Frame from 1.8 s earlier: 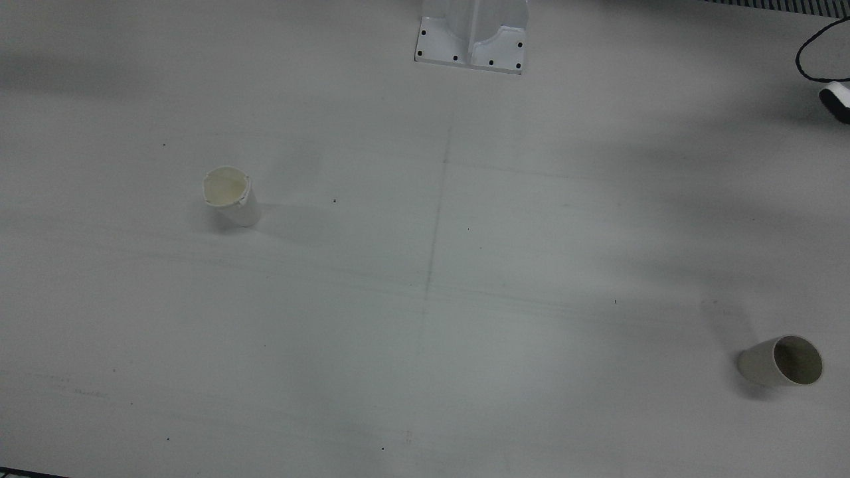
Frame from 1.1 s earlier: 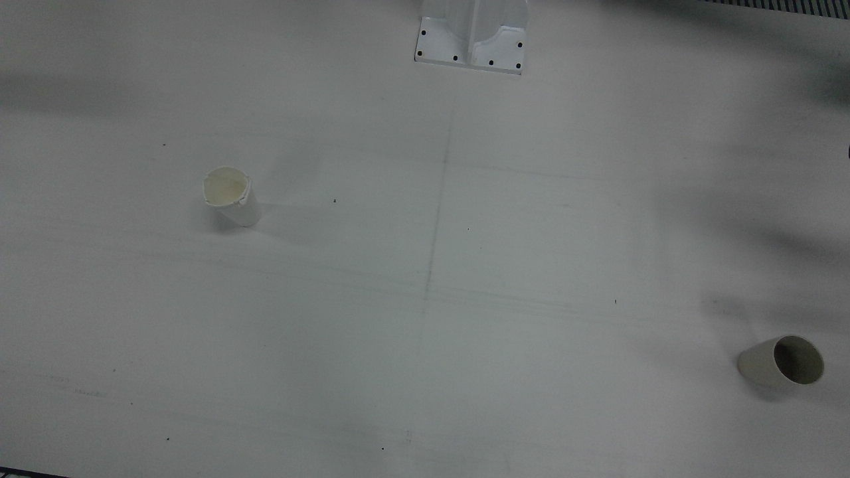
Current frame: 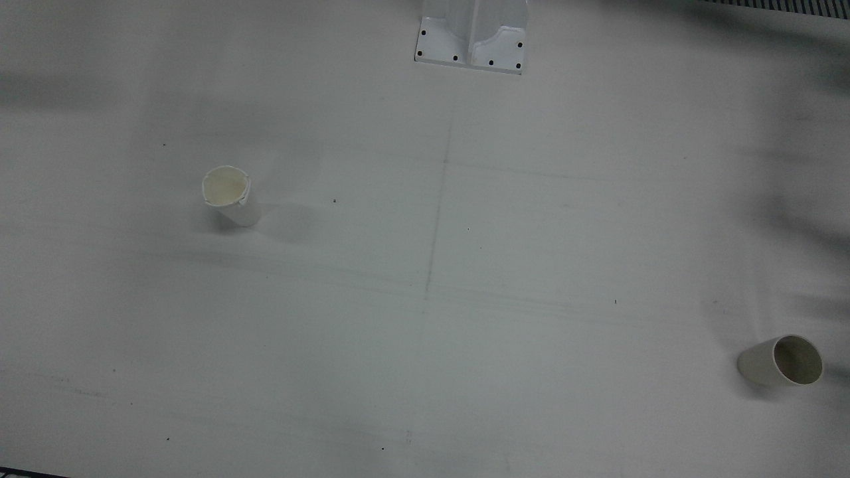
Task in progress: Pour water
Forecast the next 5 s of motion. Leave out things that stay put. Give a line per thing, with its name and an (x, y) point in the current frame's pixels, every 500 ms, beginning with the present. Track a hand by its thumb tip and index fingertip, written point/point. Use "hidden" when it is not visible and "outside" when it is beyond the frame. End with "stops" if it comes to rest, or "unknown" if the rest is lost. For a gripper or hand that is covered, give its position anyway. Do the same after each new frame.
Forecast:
beige cup: (781, 361) (781, 361) (781, 361) (780, 360) (779, 358) (778, 358) (777, 358) (798, 352) (819, 343) (829, 331) (839, 320)
right robot hand: outside outside (780, 295)/(831, 441) (769, 297)/(816, 433) (755, 303)/(793, 417) (748, 314)/(775, 399) (741, 324)/(757, 380) (759, 335)/(773, 371) (780, 337)/(794, 364) (792, 319)/(806, 352) (805, 301)/(817, 341)

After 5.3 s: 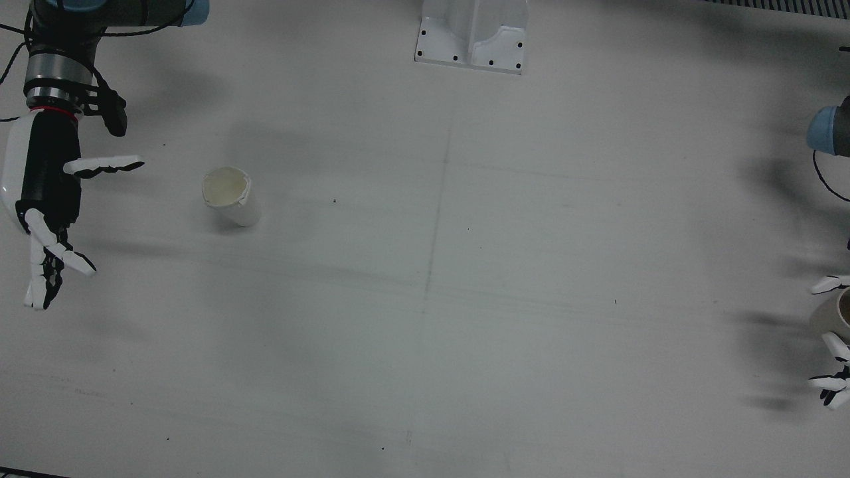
white paper cup: (230, 195) (230, 195) (230, 195) (230, 195) (230, 195) (230, 195) (231, 195) (232, 194) (224, 194) (199, 194) (174, 194)
left robot hand: (143, 162)/(94, 272) (183, 163)/(123, 274) (218, 162)/(150, 273) (209, 136)/(145, 247) (219, 137)/(159, 244) (240, 154)/(183, 254) (252, 160)/(201, 253) (261, 162)/(217, 248) (258, 166)/(220, 237) (233, 175)/(199, 215) (207, 184)/(178, 193)
right robot hand: (811, 291)/(823, 335) (822, 274)/(837, 335) (832, 259)/(849, 336) (833, 261)/(849, 338) (834, 261)/(849, 339) (835, 260)/(849, 340) (836, 260)/(849, 340) (836, 260)/(849, 340) (836, 259)/(849, 339) (835, 255)/(849, 337) (833, 251)/(849, 335)

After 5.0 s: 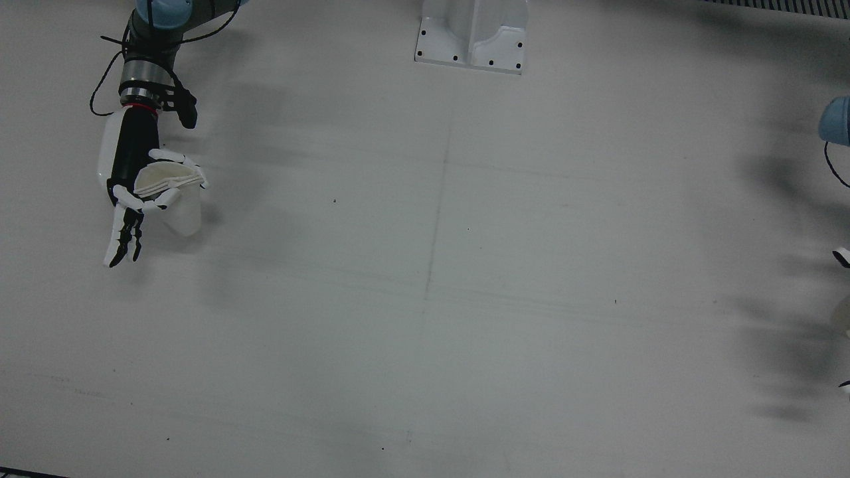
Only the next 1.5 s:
white paper cup: (173, 194) (127, 190) (108, 188) (108, 187)
beige cup: (849, 315) (717, 299) (584, 259) (465, 207)
left robot hand: (206, 185)/(177, 191) (168, 185)/(131, 182) (152, 186)/(112, 178) (153, 187)/(112, 179)
right robot hand: (833, 251)/(849, 335) (699, 235)/(692, 315) (576, 200)/(552, 272) (475, 155)/(440, 218)

